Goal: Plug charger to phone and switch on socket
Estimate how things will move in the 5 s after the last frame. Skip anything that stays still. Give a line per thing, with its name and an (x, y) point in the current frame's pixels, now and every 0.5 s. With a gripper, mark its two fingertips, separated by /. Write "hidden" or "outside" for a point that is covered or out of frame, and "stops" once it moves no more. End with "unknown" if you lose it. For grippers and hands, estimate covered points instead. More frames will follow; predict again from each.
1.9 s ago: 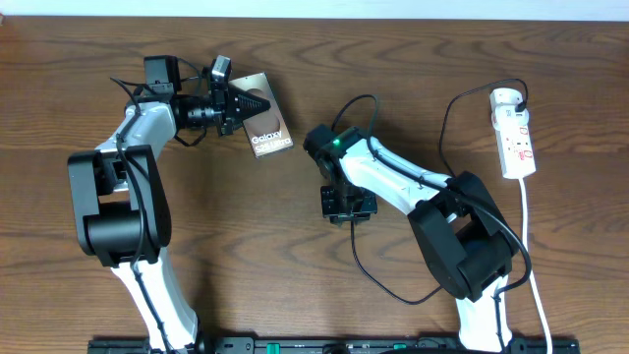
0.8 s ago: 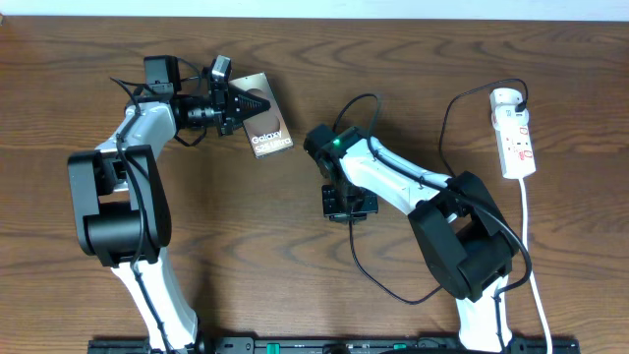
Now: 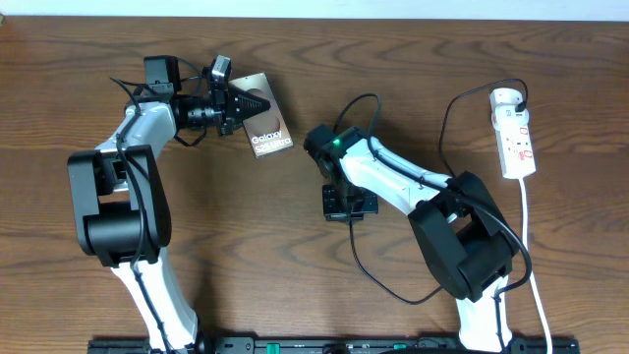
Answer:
Galaxy phone: (261, 115) (252, 113) (243, 110) (237, 86) (234, 73) (233, 70) (235, 69) (240, 69) stops
black charging cable: (437, 211) (435, 202) (432, 193) (416, 197) (406, 197) (402, 196) stops
robot's left gripper: (270, 107)/(270, 106) (261, 105)/(261, 104) (250, 101)/(250, 100) (246, 78)/(246, 77) (243, 63)/(243, 62) (242, 60)/(242, 59) (245, 60)/(245, 59) (252, 60)/(252, 59) stops
robot's right gripper: (350, 221)/(350, 221) (341, 195)/(341, 195) (314, 141)/(314, 141) (285, 140)/(285, 140) (274, 137)/(274, 137) (269, 128)/(269, 128) stops

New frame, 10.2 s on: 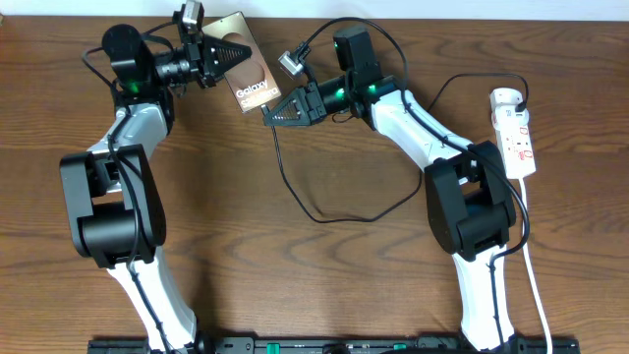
Galaxy phone: (242, 62) (240, 58) (240, 58) (226, 60) (212, 62) (197, 92) (202, 134) (199, 149) (199, 155) (200, 156) (204, 155)
black charging cable: (400, 193) (400, 191) (400, 191) (395, 187) (390, 184) (387, 186) (391, 201) (391, 207) stops
robot's left gripper: (253, 54)/(253, 53) (252, 50)/(251, 49) (252, 51)/(252, 50) (255, 56)/(255, 55) (215, 51)/(214, 50) (204, 86)/(204, 85) (204, 133)/(205, 132) (200, 145)/(200, 143) (200, 151)/(200, 150) (197, 154)/(201, 150) (195, 158)/(202, 148)
robot's right gripper: (266, 120)/(266, 120) (266, 114)/(266, 114) (266, 112)/(266, 113) (266, 106)/(269, 113) (269, 104)/(272, 111) (269, 104)/(272, 111) (274, 102)/(276, 109) stops

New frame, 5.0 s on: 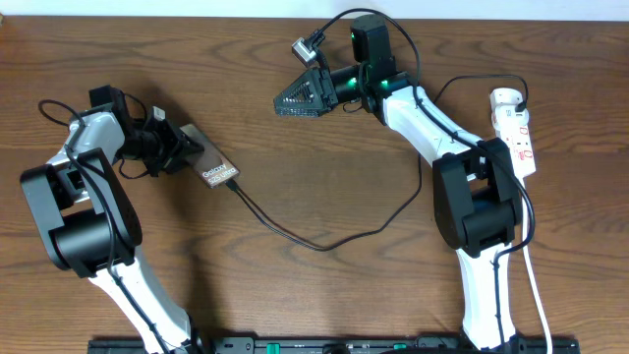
robot's left gripper: (195, 158)/(202, 148) (195, 159)/(204, 148) (195, 164)/(205, 151) (186, 160)/(200, 143) (152, 139)/(185, 114) (146, 142)/(184, 120) (145, 143)/(183, 121) (146, 144)/(184, 122) (147, 147)/(185, 126) (144, 153)/(183, 130) (144, 153)/(183, 129)
robot's right gripper: (276, 103)/(276, 110) (276, 103)/(276, 110) (276, 103)/(276, 110) (277, 104)/(276, 112) (276, 100)/(285, 113) (360, 118)/(395, 133) (576, 42)/(627, 69) (563, 86)/(588, 106) (511, 98)/(540, 110) (512, 103)/(546, 117) (507, 111)/(541, 127)

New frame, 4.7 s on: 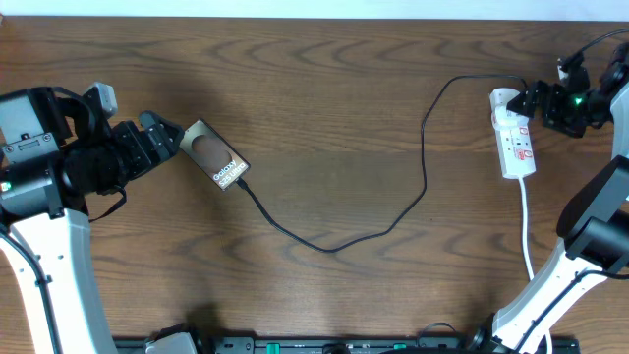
robot's right gripper: (511, 106)/(544, 121) (506, 113)/(539, 129) (493, 115)/(525, 130) (496, 117)/(531, 131) (495, 115)/(529, 128) (493, 117)/(527, 131) (491, 117)/(525, 131) (489, 113)/(522, 127) (489, 113)/(522, 127) (488, 114)/(521, 128) (490, 114)/(525, 133)

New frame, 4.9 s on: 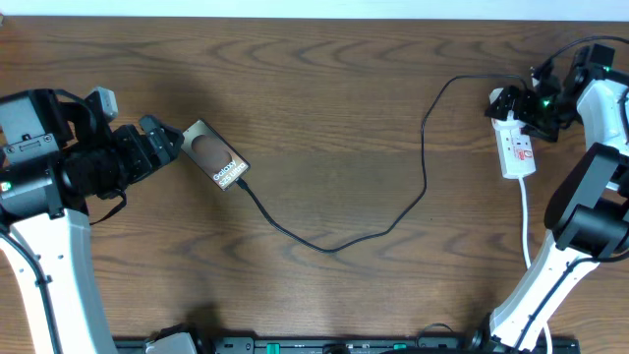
robot's left gripper: (143, 158)/(182, 135) (140, 159)/(181, 135) (140, 159)/(180, 136) (140, 159)/(180, 135) (140, 159)/(180, 136) (137, 191)/(186, 170) (134, 192)/(192, 191) (132, 183)/(190, 189) (151, 188)/(203, 191) (167, 203)/(213, 201) (166, 203)/(213, 201)
robot's right gripper: (488, 113)/(522, 131) (532, 94)/(574, 115) (571, 70)/outside (582, 68)/outside stops

